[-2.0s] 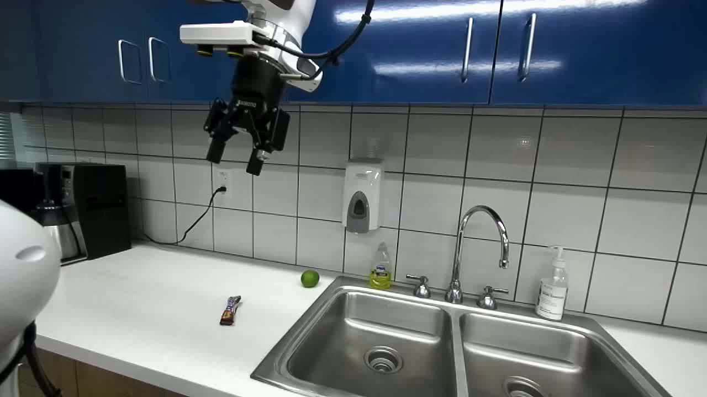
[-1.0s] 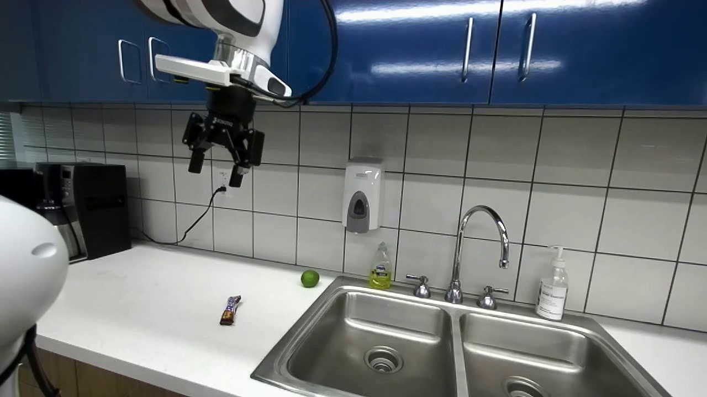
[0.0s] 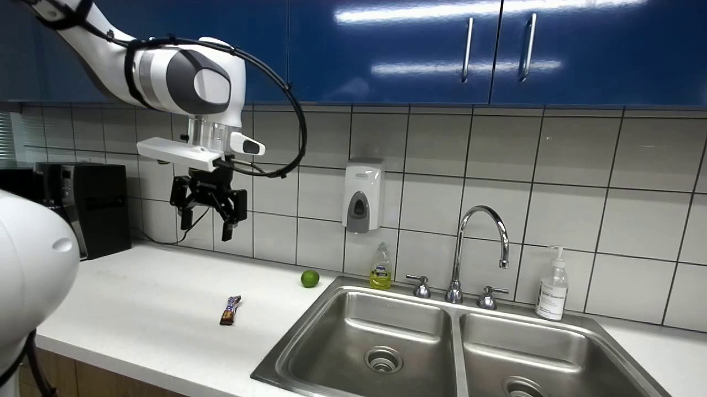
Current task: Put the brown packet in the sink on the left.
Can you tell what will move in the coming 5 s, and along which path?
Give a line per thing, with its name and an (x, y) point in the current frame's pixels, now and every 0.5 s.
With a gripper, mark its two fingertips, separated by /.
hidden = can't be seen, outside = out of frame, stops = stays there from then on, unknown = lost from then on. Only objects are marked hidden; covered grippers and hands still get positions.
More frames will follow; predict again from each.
gripper: (227, 240)/(188, 231) (229, 268)/(191, 261) (226, 284)/(189, 279) (229, 290)/(194, 285) (238, 295)/(204, 291) (245, 300)/(212, 297) (248, 303)/(215, 302) (248, 306)/(215, 306) stops

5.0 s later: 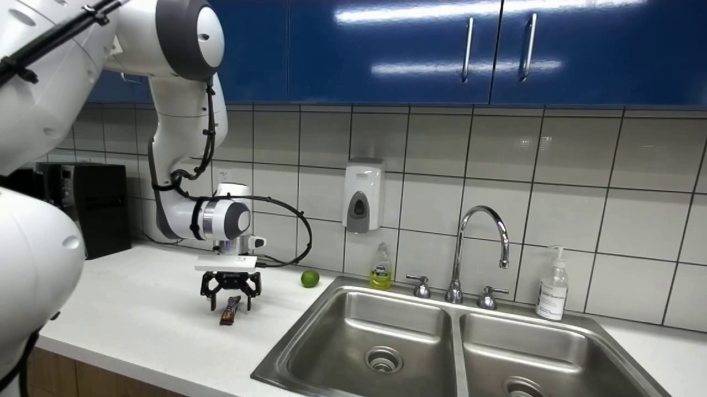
brown snack packet: (230, 310) (230, 310) (231, 310) (233, 308) (239, 296) (258, 284) (294, 286) (330, 288) (351, 303) (358, 330) (360, 356)
gripper: (248, 308)/(215, 310) (245, 310)/(216, 312) (237, 313)/(227, 313) (237, 310)/(231, 310) (242, 297)/(237, 297) (261, 285)/(256, 285) (299, 283)/(293, 283) (338, 286)/(333, 286) (367, 303)/(362, 302) (371, 338)/(366, 335) (367, 361)/(362, 358)

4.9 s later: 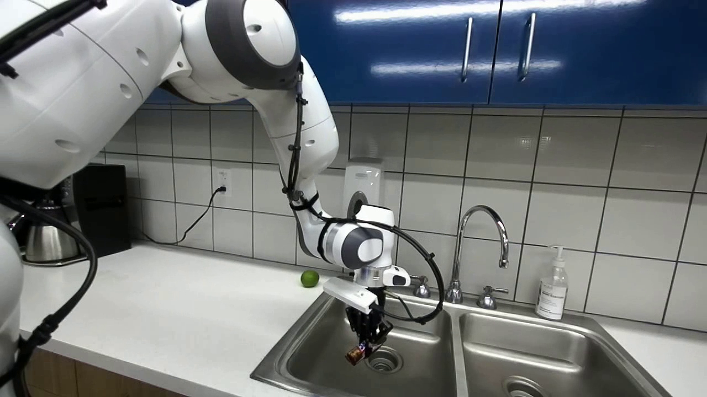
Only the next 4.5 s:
brown snack packet: (361, 351) (358, 369) (356, 383) (359, 387) (363, 392) stops
gripper: (368, 355)/(363, 352) (364, 375)/(359, 372) (360, 391)/(355, 387) (359, 394)/(354, 391) outside/(350, 387) (372, 387)/(346, 368) (375, 362)/(350, 345) (377, 332)/(349, 319) (347, 319)/(315, 306) (314, 301)/(278, 290)

